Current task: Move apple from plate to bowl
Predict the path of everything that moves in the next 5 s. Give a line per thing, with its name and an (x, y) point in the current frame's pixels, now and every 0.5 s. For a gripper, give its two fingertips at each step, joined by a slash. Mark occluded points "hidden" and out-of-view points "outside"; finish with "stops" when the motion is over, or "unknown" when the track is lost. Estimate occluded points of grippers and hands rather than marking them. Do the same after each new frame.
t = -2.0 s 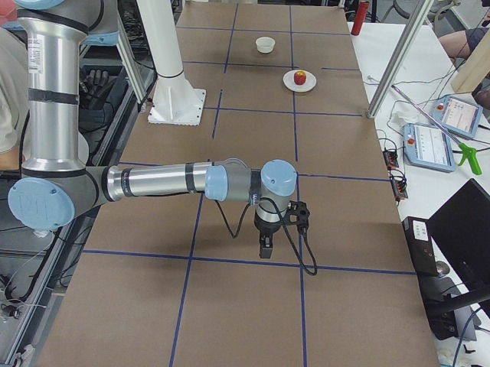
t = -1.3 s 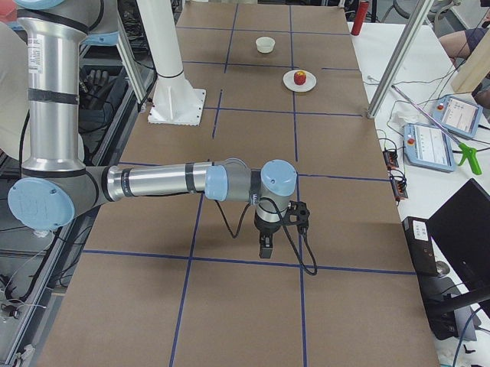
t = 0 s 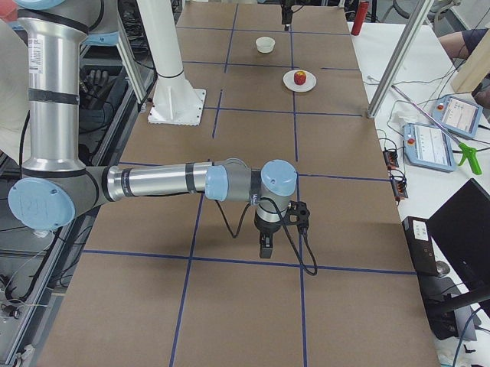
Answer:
red apple: (300, 78) (300, 78) (300, 78) (300, 78) (300, 78) (300, 78) (292, 54) (279, 40) (266, 36) (266, 39) (265, 42)
robot's left gripper: (281, 28)/(283, 33) (287, 54)/(289, 61) (294, 64)/(297, 72) (298, 70)/(302, 78) (296, 76)/(299, 85) (295, 80)/(298, 86) (294, 59)/(297, 65) (270, 37)/(270, 42) (263, 41)/(263, 46) (261, 46)/(261, 51) (259, 45)/(259, 50)

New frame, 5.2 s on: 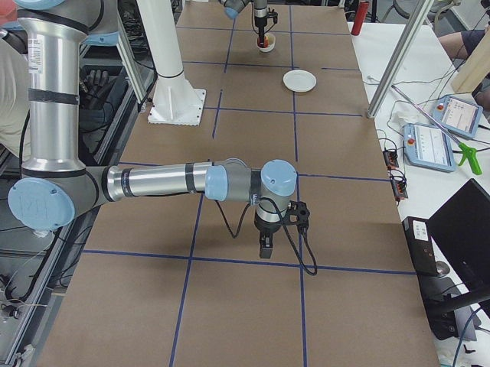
robot's left gripper: (259, 45)/(259, 50) (259, 42)/(259, 48) (257, 24)/(256, 31) outside outside outside outside outside stops

